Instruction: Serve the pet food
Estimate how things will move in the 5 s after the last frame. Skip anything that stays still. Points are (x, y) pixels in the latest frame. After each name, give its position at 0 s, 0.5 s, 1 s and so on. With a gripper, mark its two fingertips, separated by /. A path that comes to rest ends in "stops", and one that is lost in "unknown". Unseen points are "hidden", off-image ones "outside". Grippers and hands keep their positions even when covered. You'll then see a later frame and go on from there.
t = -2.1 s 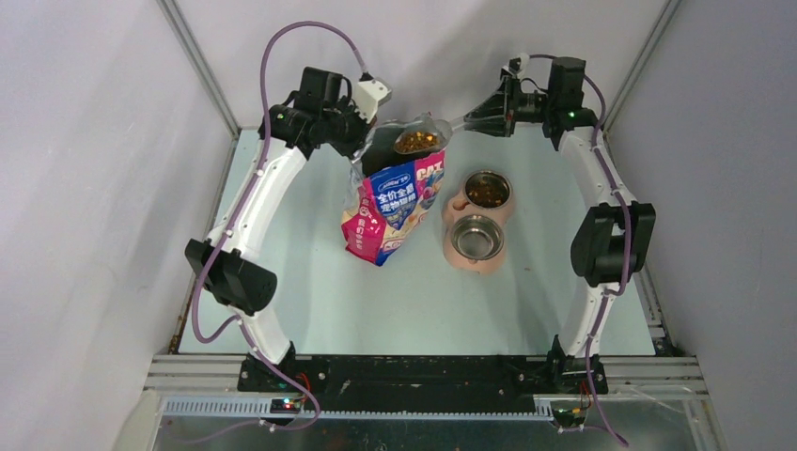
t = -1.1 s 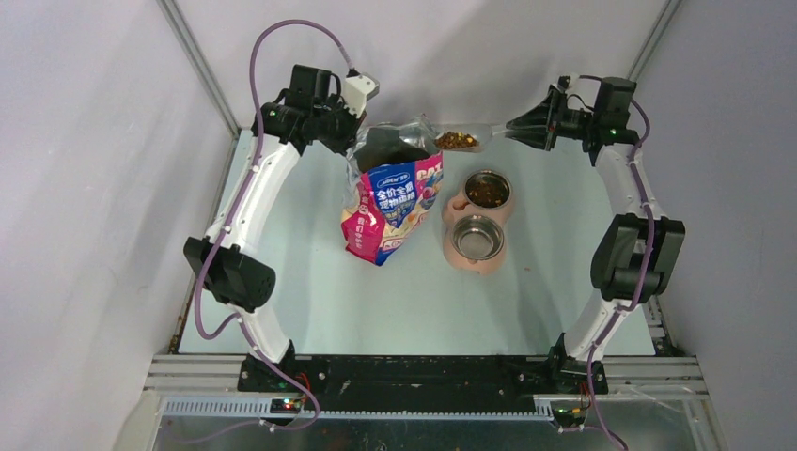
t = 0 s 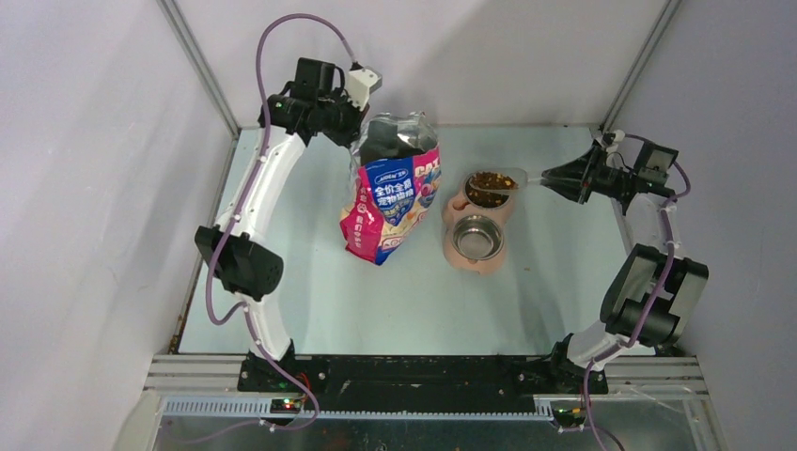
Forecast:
clear plastic scoop: (504, 181) (512, 207) (514, 229) (509, 205) (502, 174) (484, 141) (427, 101) (427, 142) (420, 142) (408, 150) hidden
robot's left gripper: (359, 137)/(359, 137) (360, 136)/(360, 136) (361, 138)/(361, 138) (361, 140)/(361, 140) (357, 140)/(369, 144) (352, 161)/(364, 164) (367, 150)/(367, 150) (388, 157)/(388, 157) (404, 149)/(404, 149) (354, 122)/(379, 132) (363, 136)/(372, 138)
robot's right gripper: (542, 174)/(541, 179) (545, 202)/(545, 207) (541, 219)/(544, 223) (522, 212)/(527, 213) (505, 196)/(511, 192) (492, 131)/(498, 126) (444, 99)/(450, 94) (442, 137)/(446, 132) (432, 148)/(437, 144) (420, 156)/(425, 153) (414, 152)/(419, 148)

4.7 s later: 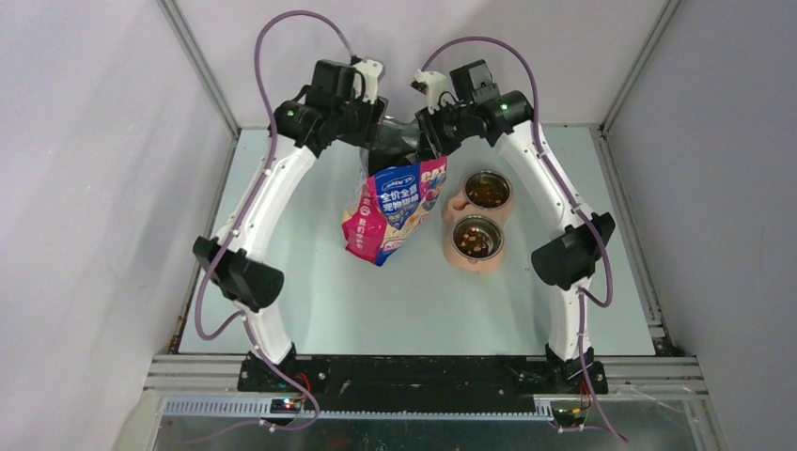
clear plastic scoop: (406, 151) hidden hidden hidden hidden hidden (403, 153) (405, 145) (417, 136) (428, 124) (448, 118)
robot's left gripper: (357, 129)/(378, 137) (367, 139)/(369, 139) (364, 144)/(373, 144) (366, 144)/(375, 145) (363, 147)/(372, 148) (358, 147)/(367, 151) (350, 134)/(360, 141) (347, 136)/(357, 143) (336, 129)/(348, 138) (333, 128)/(346, 137) (327, 123)/(342, 133)
robot's right gripper: (419, 157)/(424, 153) (406, 161)/(411, 156) (405, 183)/(409, 178) (402, 193)/(406, 190) (405, 174)/(408, 174) (414, 157)/(416, 159) (420, 145)/(424, 148) (425, 134)/(428, 137) (452, 127)/(452, 133) (461, 110)/(460, 115) (487, 102)/(486, 107)

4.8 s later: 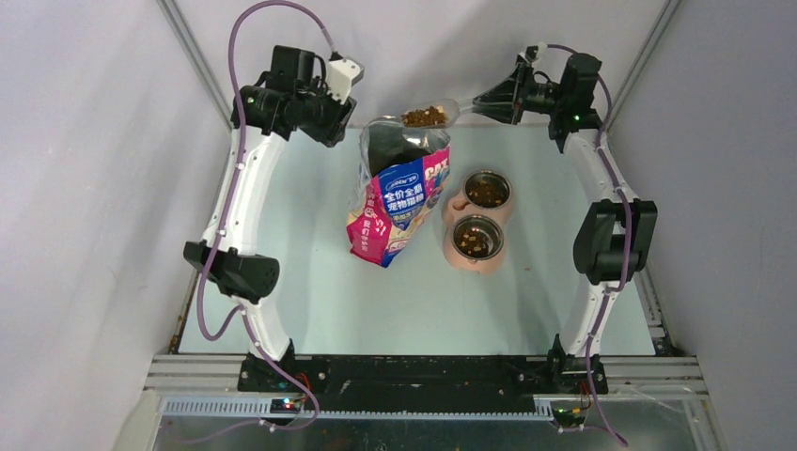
clear plastic scoop: (438, 113) (472, 130) (505, 146) (513, 194) (516, 219) (515, 223) (512, 223) (510, 223) (499, 227) (494, 224) (530, 216)
robot's right gripper: (473, 102)/(473, 107) (518, 106)/(517, 112) (545, 140)/(543, 145) (547, 192)/(547, 197) (546, 215)/(547, 220) (545, 226)/(547, 231) (542, 216)/(546, 220) (531, 213)/(536, 216) (515, 209)/(520, 209) (498, 218)/(504, 216) (531, 203)/(538, 202)

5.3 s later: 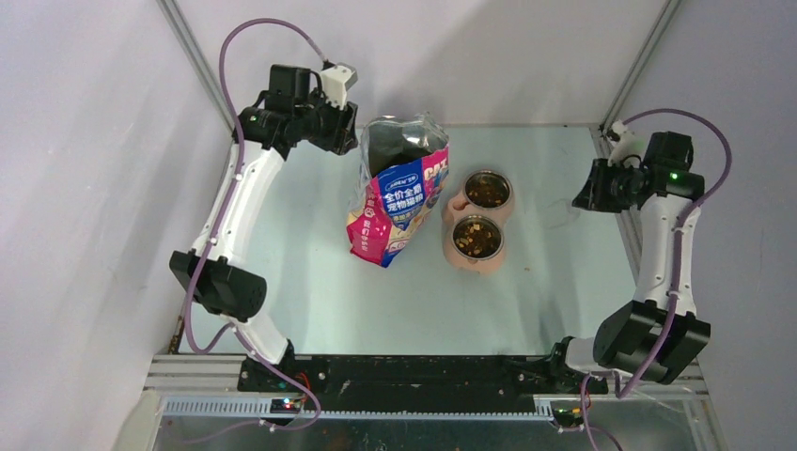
clear plastic scoop: (563, 213) (522, 265) (502, 291) (503, 289) (508, 282) (513, 275) stops
robot's left gripper: (341, 135)/(357, 143) (338, 132)/(355, 141) (345, 139)/(360, 149) (345, 141)/(360, 150) (342, 142)/(358, 152) (340, 185)/(356, 201) (375, 190)/(392, 209) (368, 171)/(391, 182) (360, 174)/(385, 186) (377, 174)/(386, 178) (346, 170)/(346, 170)
robot's right gripper: (573, 203)/(580, 203) (531, 253)/(535, 253) (519, 265)/(525, 268) (529, 258)/(538, 264) (540, 252)/(551, 256) (543, 187)/(555, 186) (446, 102)/(463, 92) (425, 115)/(441, 107) (425, 130)/(434, 125) (431, 126)/(431, 126) (429, 145)/(429, 145)

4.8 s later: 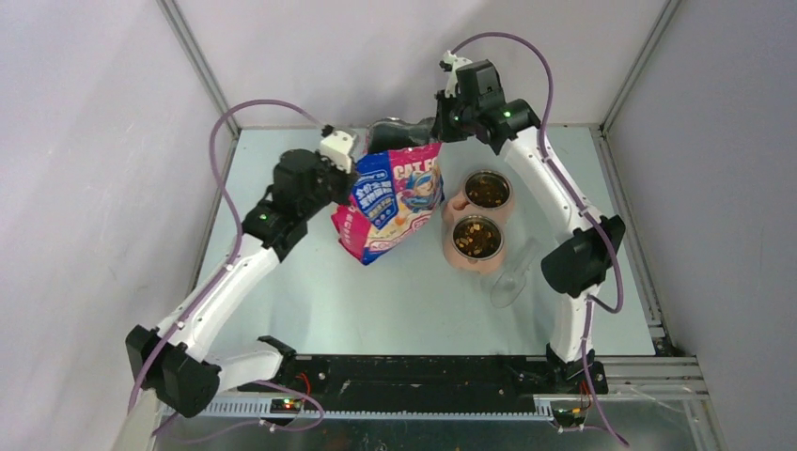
pink and blue cat food bag: (390, 192) (385, 199) (385, 199) (385, 199) (380, 206) (380, 212) (381, 208) (380, 207) (379, 210) stops
robot's left gripper: (358, 173)/(358, 173) (346, 182)/(346, 183) (337, 159)/(353, 182) (338, 176)/(347, 192) (323, 186)/(323, 186) (317, 193)/(317, 193) (326, 175)/(334, 195) (324, 178)/(329, 190) (320, 186)/(320, 186) (318, 188)/(318, 188) (314, 190)/(314, 190)
robot's right gripper: (434, 133)/(434, 133) (427, 140)/(437, 135) (444, 151)/(445, 132) (423, 160)/(422, 147) (430, 150)/(430, 150) (438, 171)/(438, 171) (433, 186)/(431, 172) (425, 185)/(423, 169) (423, 170)/(423, 169) (428, 168)/(428, 168) (424, 176)/(424, 172)

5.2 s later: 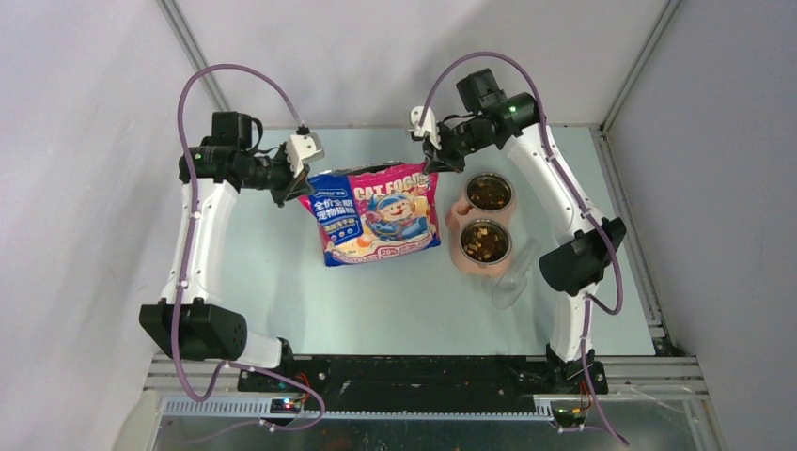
robot's left gripper: (314, 190)/(314, 190) (314, 190)/(314, 190) (312, 190)/(312, 190) (335, 168)/(343, 191) (348, 181)/(349, 185) (348, 186)/(348, 186) (350, 184)/(350, 185) (362, 180)/(363, 185) (362, 182)/(362, 182) (364, 180)/(364, 180) (343, 173)/(348, 185)
robot's right gripper: (423, 172)/(423, 172) (411, 177)/(411, 167) (407, 173)/(407, 173) (410, 177)/(410, 177) (409, 175)/(409, 175) (401, 176)/(401, 167) (383, 176)/(383, 176) (384, 180)/(384, 170) (385, 175)/(385, 175) (383, 182)/(383, 174) (374, 174)/(374, 174)

